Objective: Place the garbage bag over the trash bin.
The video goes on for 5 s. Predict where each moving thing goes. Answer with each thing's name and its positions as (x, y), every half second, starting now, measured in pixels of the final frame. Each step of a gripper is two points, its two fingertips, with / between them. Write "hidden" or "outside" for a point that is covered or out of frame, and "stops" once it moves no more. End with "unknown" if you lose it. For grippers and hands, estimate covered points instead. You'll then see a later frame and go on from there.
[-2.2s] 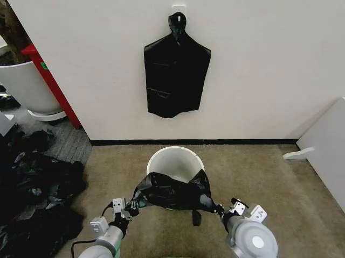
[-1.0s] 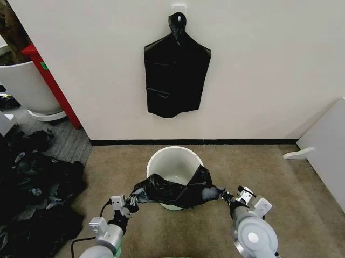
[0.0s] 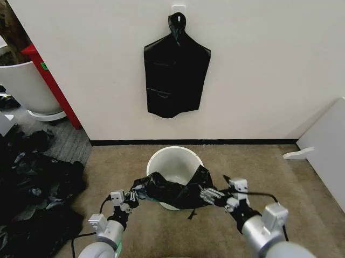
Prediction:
robot's right gripper: (220, 175)/(198, 179) (198, 189)/(177, 195) (191, 190)/(179, 192) (187, 185)/(186, 185) (192, 168)/(192, 168) (197, 165)/(197, 165) (206, 164)/(194, 165) (211, 187)/(190, 194) (223, 187)/(203, 191) (230, 182)/(211, 185) (224, 185)/(204, 187)

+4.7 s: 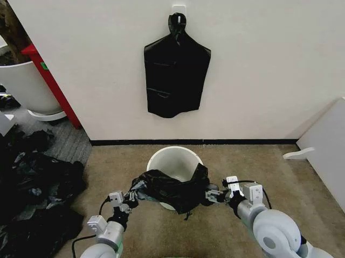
robot's left gripper: (138, 183)/(138, 183) (132, 184)/(138, 183) (128, 190)/(144, 193) (120, 187)/(137, 196) (120, 190)/(134, 207) (111, 164)/(131, 166) (98, 176)/(123, 172) (95, 182)/(120, 176) (98, 180)/(122, 174) (100, 177)/(125, 172) (100, 175)/(124, 171)
robot's right gripper: (227, 182)/(207, 185) (223, 185)/(202, 188) (221, 188)/(200, 190) (221, 190)/(199, 190) (223, 202)/(201, 201) (237, 147)/(214, 151) (211, 127)/(196, 137) (190, 133)/(179, 144) (184, 141)/(176, 153) (184, 143)/(176, 155) (181, 151)/(178, 155)

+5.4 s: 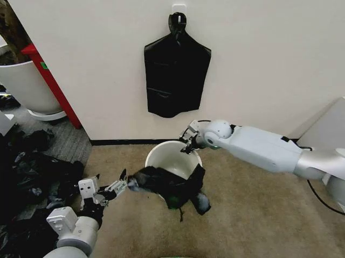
black garbage bag: (172, 186) (168, 176) (163, 166) (161, 167) (161, 174) stops
white trash bin: (174, 171) (176, 166) (179, 161) (179, 165) (178, 173) stops
robot's left gripper: (98, 176)/(123, 170) (100, 175)/(125, 170) (95, 169)/(120, 163) (95, 167)/(119, 161) (93, 167)/(118, 161) (93, 167)/(117, 161) (93, 167)/(117, 160) (77, 164)/(101, 160) (67, 162)/(92, 158) stops
robot's right gripper: (182, 150)/(182, 150) (198, 148)/(198, 148) (205, 150)/(205, 150) (200, 173)/(200, 173) (201, 174)/(201, 174) (204, 175)/(201, 174) (216, 170)/(202, 164) (188, 144)/(166, 142) (162, 158)/(140, 161) (159, 163)/(142, 165) (157, 164)/(151, 165)

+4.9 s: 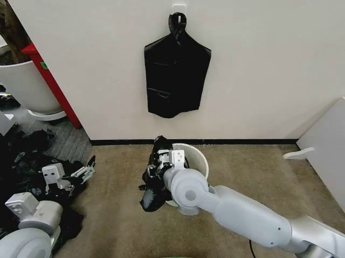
black garbage bag: (163, 175) (163, 174) (164, 174) (164, 174) (164, 175) (165, 174) (166, 173) (167, 172) (169, 169) (171, 165) (174, 161)
robot's left gripper: (67, 161)/(92, 156) (69, 161)/(94, 156) (96, 159)/(119, 159) (111, 151)/(132, 153) (127, 150)/(147, 150) (141, 154)/(160, 156) (148, 160)/(167, 163) (148, 162)/(165, 164) (151, 164)/(160, 166) (154, 166)/(155, 166) (151, 166)/(152, 166)
robot's right gripper: (156, 164)/(149, 165) (159, 163)/(159, 163) (169, 161)/(169, 161) (173, 157)/(173, 157) (167, 155)/(167, 155) (167, 152)/(167, 152) (168, 151)/(168, 151) (170, 150)/(170, 150) (179, 149)/(179, 149) (194, 150)/(193, 150) (206, 152)/(206, 152)

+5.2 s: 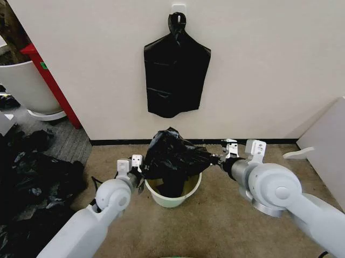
black garbage bag: (175, 159) (173, 149) (171, 140) (168, 138) (167, 139) (166, 140) (166, 141) (171, 139) (178, 136) (183, 135) (182, 137)
white trash bin: (172, 174) (168, 159) (164, 144) (161, 140) (160, 139) (159, 139) (159, 138) (164, 136) (171, 134) (176, 132) (175, 135)
robot's left gripper: (148, 165)/(149, 165) (143, 143)/(144, 143) (136, 128)/(137, 128) (133, 125)/(134, 125) (131, 128)/(131, 128) (125, 123)/(126, 123) (132, 117)/(133, 117) (142, 116)/(143, 116) (152, 116)/(153, 116) (150, 110)/(151, 110) (153, 113)/(154, 114)
robot's right gripper: (208, 154)/(208, 154) (208, 144)/(208, 144) (218, 142)/(218, 142) (208, 147)/(207, 147) (214, 141)/(207, 140) (228, 128)/(208, 130) (215, 117)/(197, 142) (216, 114)/(201, 140) (212, 110)/(197, 136) (209, 107)/(194, 130) (194, 109)/(182, 131)

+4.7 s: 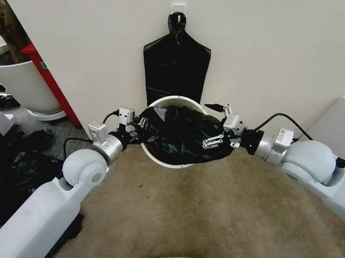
black garbage bag: (182, 135) (182, 138) (183, 140) (181, 146) (182, 148) (177, 145) (169, 139) (158, 131) (157, 129) (155, 126) (155, 124)
white trash bin: (175, 132) (175, 137) (174, 141) (173, 153) (175, 160) (176, 156) (172, 148) (161, 137) (158, 133) (157, 130) (157, 127)
robot's left gripper: (151, 111)/(152, 111) (152, 114)/(153, 114) (151, 115)/(152, 115) (151, 122)/(152, 123) (154, 126)/(155, 127) (154, 123)/(155, 124) (148, 115)/(149, 116) (134, 117)/(135, 117) (130, 113)/(131, 113) (126, 109)/(127, 109) (127, 107)/(128, 107)
robot's right gripper: (204, 107)/(190, 131) (192, 108)/(183, 125) (197, 109)/(195, 111) (204, 103)/(203, 103) (201, 98)/(201, 99) (205, 122)/(205, 122) (211, 127)/(209, 129) (226, 99)/(215, 108) (214, 81)/(189, 86) (196, 112)/(175, 105) (188, 113)/(179, 107)

